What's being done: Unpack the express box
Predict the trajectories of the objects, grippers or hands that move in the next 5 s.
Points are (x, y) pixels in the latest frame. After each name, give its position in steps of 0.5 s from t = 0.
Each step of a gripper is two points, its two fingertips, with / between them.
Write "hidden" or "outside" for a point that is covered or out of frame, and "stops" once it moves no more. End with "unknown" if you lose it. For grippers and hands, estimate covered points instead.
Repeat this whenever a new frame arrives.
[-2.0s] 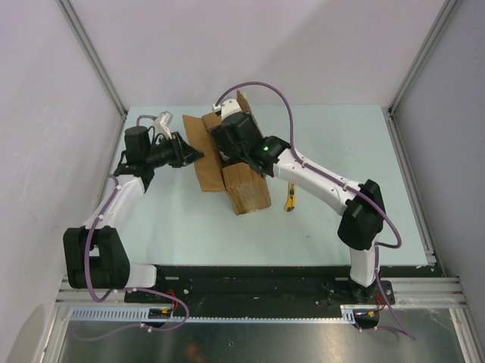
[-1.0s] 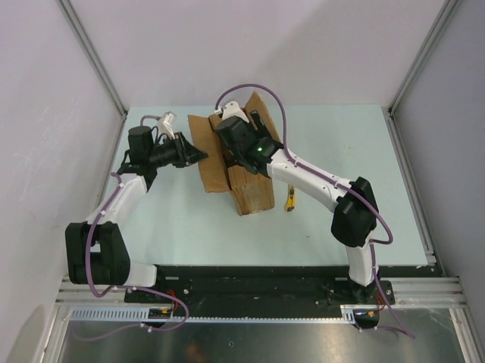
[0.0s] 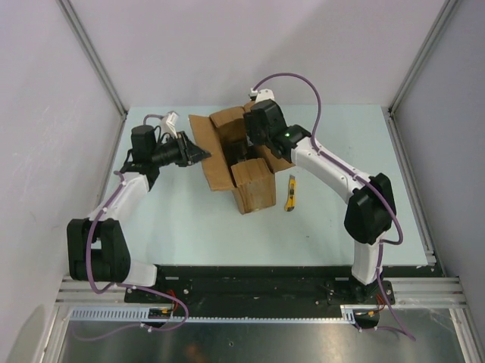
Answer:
robot's left gripper: (207, 156)/(210, 156) (208, 155)/(210, 154) (208, 154)/(210, 154) (204, 153)/(210, 153) (188, 150)/(203, 147) (195, 126)/(210, 126) (199, 143)/(215, 142) (197, 148)/(211, 146) (210, 131)/(224, 132) (205, 146)/(220, 145) (204, 146)/(219, 143)
robot's right gripper: (251, 136)/(265, 133) (247, 138)/(261, 136) (246, 139)/(255, 137) stops

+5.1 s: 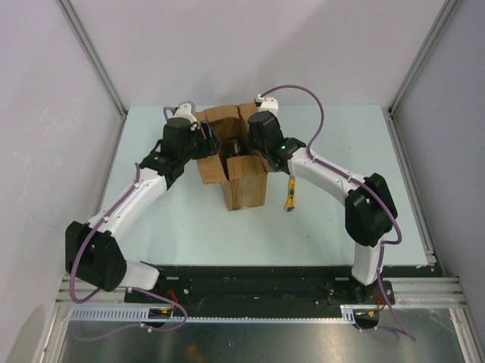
brown cardboard box: (239, 155) (241, 154) (240, 153) (239, 153) (241, 158) (244, 160) (246, 161) (246, 163) stops
long black and silver package: (236, 152) (238, 151) (240, 150) (242, 150) (244, 152) (247, 155) (249, 157) hidden hidden hidden hidden
robot's left gripper: (204, 147)/(220, 144) (208, 145)/(220, 143) (211, 145)/(216, 144) (218, 142)/(219, 142) (223, 138)/(223, 138) (227, 139)/(227, 139) (229, 142)/(229, 142) stops
robot's right gripper: (251, 138)/(252, 138) (252, 138)/(253, 138) (253, 139)/(253, 139) (254, 139)/(255, 139) (250, 143)/(260, 141) (242, 159)/(248, 156) (243, 154)/(247, 152) (242, 170)/(246, 167) (233, 184)/(237, 177) (221, 202)/(229, 188) (226, 190)/(229, 187)

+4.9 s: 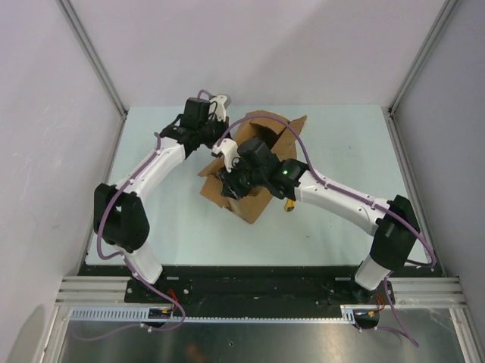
brown cardboard box: (249, 165) (250, 164) (251, 163) (255, 162) (260, 161) (263, 160) (264, 159) (248, 162) (237, 167) (241, 182) (244, 187)
long black and silver package: hidden hidden hidden (264, 160) (267, 160) (269, 160) (270, 160) (254, 170) (238, 174) (236, 181) (238, 184)
robot's left gripper: (233, 144)/(233, 144) (230, 143)/(231, 143) (227, 140)/(235, 141) (234, 141)/(246, 144) (239, 140)/(245, 141) (242, 138)/(253, 142) (248, 140)/(248, 140) (236, 141)/(236, 141) (228, 147)/(228, 147) (237, 161)/(237, 161) (244, 166)/(244, 167)
robot's right gripper: (224, 192)/(228, 187) (230, 190)/(233, 185) (234, 189)/(235, 188) (239, 191)/(239, 191) (244, 190)/(245, 189) (246, 188)/(246, 188) (246, 189)/(249, 185) (259, 167)/(277, 157) (264, 174)/(267, 173) (267, 196)/(271, 195) (265, 190)/(273, 187)

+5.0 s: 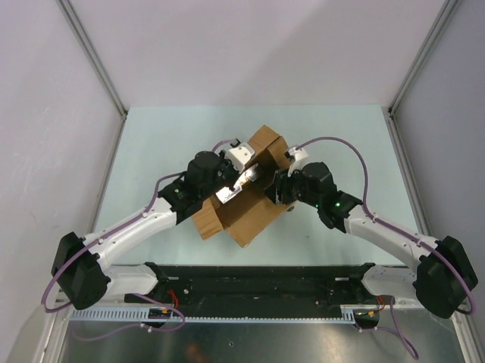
brown cardboard box: (244, 188) (253, 183) (263, 179) (274, 186) (267, 187) (259, 188) (255, 192) (254, 193) (253, 194) (253, 197) (257, 198)
long black and silver package: (239, 184) (252, 187) (266, 191) (275, 192) (269, 196) (263, 200) (261, 203) (261, 204) (260, 205) (260, 209) (260, 210)
robot's left gripper: (244, 167)/(244, 167) (248, 163)/(248, 164) (248, 159)/(248, 159) (255, 167)/(255, 167) (251, 177)/(251, 177) (230, 174)/(230, 174) (225, 183)/(226, 183) (223, 184)/(228, 184) (221, 185)/(227, 185) (222, 187)/(227, 186) (224, 187)/(230, 187)
robot's right gripper: (263, 191)/(272, 187) (253, 183)/(265, 181) (253, 169)/(265, 173) (267, 163)/(284, 166) (273, 184)/(291, 185) (253, 180)/(272, 181) (251, 187)/(269, 187) (253, 188)/(272, 189) (256, 188)/(268, 189) (250, 189)/(262, 189) (251, 184)/(263, 185)

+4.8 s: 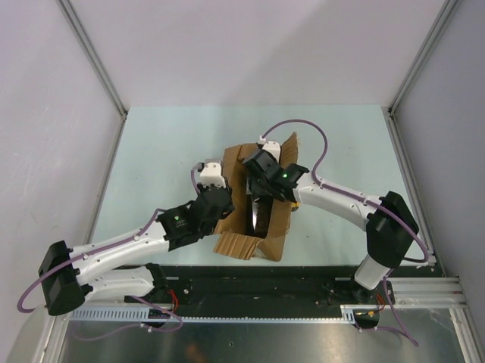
brown cardboard box: (256, 199) (258, 196) (261, 190) (261, 179) (260, 175) (253, 174) (245, 173) (240, 169) (235, 164) (238, 164) (239, 164)
long black and silver package: (260, 211) (260, 209) (260, 196) (253, 177) (254, 157) (258, 141) (266, 131) (296, 151) (327, 171) (324, 193) (324, 194)
robot's left gripper: (224, 188)/(229, 188) (225, 186)/(230, 186) (227, 181)/(239, 181) (218, 172)/(236, 173) (219, 166)/(234, 167) (216, 162)/(234, 162) (199, 166)/(219, 166) (199, 168)/(219, 169) (201, 167)/(222, 169) (217, 157)/(237, 162) (210, 144)/(236, 152)
robot's right gripper: (250, 186)/(263, 187) (248, 182)/(261, 181) (248, 172)/(261, 170) (248, 158)/(260, 158) (250, 138)/(258, 141) (253, 126)/(257, 129) (272, 99)/(270, 101) (307, 88)/(310, 94) (330, 152)/(340, 158) (322, 182)/(332, 186) (322, 165)/(345, 173)

